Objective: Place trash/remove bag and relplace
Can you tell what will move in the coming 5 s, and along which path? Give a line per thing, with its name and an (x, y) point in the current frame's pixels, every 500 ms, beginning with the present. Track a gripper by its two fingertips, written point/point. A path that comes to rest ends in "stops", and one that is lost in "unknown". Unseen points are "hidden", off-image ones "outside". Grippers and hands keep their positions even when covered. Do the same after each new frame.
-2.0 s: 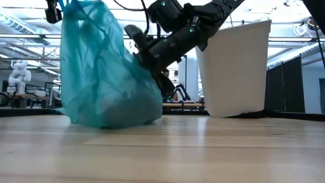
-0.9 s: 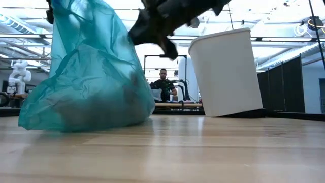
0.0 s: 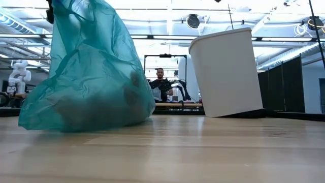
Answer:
filled green trash bag: (89, 75) (89, 75) (89, 75) (89, 75) (89, 75) (89, 75) (89, 74) (86, 70) (83, 64) (117, 64) (157, 75)
white trash bin: (226, 73) (226, 73) (226, 73) (240, 55) (297, 58) (305, 61) stops
robot's left gripper: outside outside outside outside outside outside outside outside outside outside (152, 13)/(152, 13)
robot's right gripper: outside (215, 17)/(215, 23) (212, 45)/(213, 47) (223, 13)/(223, 13) outside outside outside outside (160, 34)/(160, 34) (178, 39)/(178, 39) (177, 43)/(177, 43)

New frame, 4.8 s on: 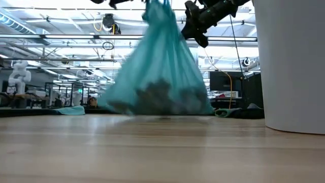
filled green trash bag: (160, 73) (152, 79) (144, 86) (134, 80) (124, 67) (142, 47) (177, 57) (170, 81) (147, 79) (110, 67) (76, 56)
robot's left gripper: outside (119, 34)/(119, 34) (115, 40)/(115, 40) outside outside outside outside (105, 43)/(105, 43) (94, 28)/(94, 28) (88, 2)/(88, 2) outside
robot's right gripper: (176, 40)/(176, 40) (173, 48)/(173, 48) (158, 73)/(158, 73) (155, 92)/(155, 92) (152, 78)/(152, 78) (167, 40)/(167, 40) (169, 39)/(169, 39) (165, 58)/(165, 58) (161, 95)/(161, 95) (157, 100)/(157, 100) (149, 75)/(149, 75)

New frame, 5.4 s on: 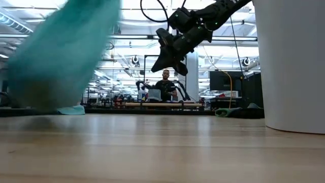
filled green trash bag: (61, 54) (160, 43) (160, 68) (108, 76) (61, 83) (59, 91) (54, 94) (53, 93) stops
robot's left gripper: outside outside (134, 3)/(134, 3) (69, 26)/(69, 26) (84, 33)/(84, 33) (84, 89)/(84, 89) (73, 117)/(73, 117) (80, 109)/(80, 109) (94, 75)/(98, 72) (75, 52)/(81, 48) (58, 25)/(61, 14)
robot's right gripper: (152, 70)/(152, 70) (162, 42)/(162, 42) (168, 44)/(168, 44) (165, 51)/(165, 51) (159, 56)/(159, 56) (159, 55)/(159, 55) (159, 55)/(159, 55) (159, 55)/(159, 55) (159, 55)/(159, 55) (152, 43)/(154, 47) outside/(156, 5)

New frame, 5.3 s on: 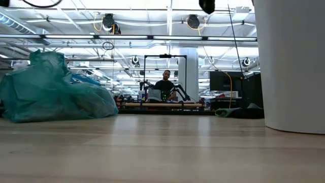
empty light blue bag: hidden hidden hidden hidden hidden hidden hidden hidden hidden (15, 91) (160, 36)
robot's left gripper: (23, 1)/outside outside outside outside outside outside outside outside outside (27, 48)/(27, 47) outside
robot's right gripper: outside outside outside outside outside outside outside/(203, 1) outside/(205, 3) outside/(204, 4) outside/(203, 3) outside

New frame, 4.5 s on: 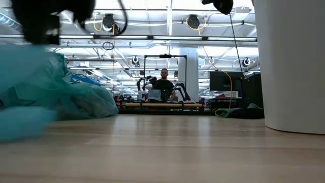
empty light blue bag: (15, 91) (160, 36) (156, 58) (151, 81) (150, 89) (155, 93) (161, 89) (149, 94) (151, 96) (151, 96) (154, 96)
robot's left gripper: (27, 48)/(27, 47) outside (96, 21)/(96, 21) (117, 34)/(117, 34) (125, 44)/(125, 44) (127, 52)/(127, 52) (134, 42)/(134, 42) (119, 26)/(120, 24) (84, 45)/(83, 43) (81, 84)/(77, 84) (90, 116)/(85, 117)
robot's right gripper: outside/(203, 3) outside outside outside (176, 20)/(177, 27) (162, 18)/(165, 24) (161, 44)/(163, 48) (152, 68)/(155, 72) (149, 74)/(149, 75) (147, 36)/(147, 45) outside/(159, 2)

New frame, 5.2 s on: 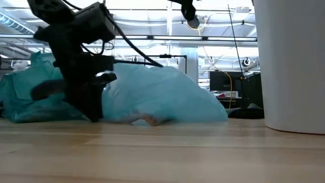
white trash bin: (305, 61) (305, 61) (305, 61) (305, 61) (305, 61) (299, 59) (269, 55) (217, 55) (184, 56) (180, 57) (176, 58)
empty light blue bag: (155, 96) (164, 70) (173, 45) (165, 31) (146, 25) (115, 31) (98, 36) (99, 39) (98, 37) (95, 28) (92, 20)
robot's left gripper: (98, 126)/(94, 128) (140, 49)/(140, 49) outside outside outside outside outside outside outside outside outside
robot's right gripper: outside outside outside outside/(255, 0) outside/(295, 1) (286, 4)/(285, 15) (212, 30)/(212, 30) (184, 29)/(184, 29) (167, 34)/(167, 34) (163, 27)/(167, 32) outside/(172, 8)

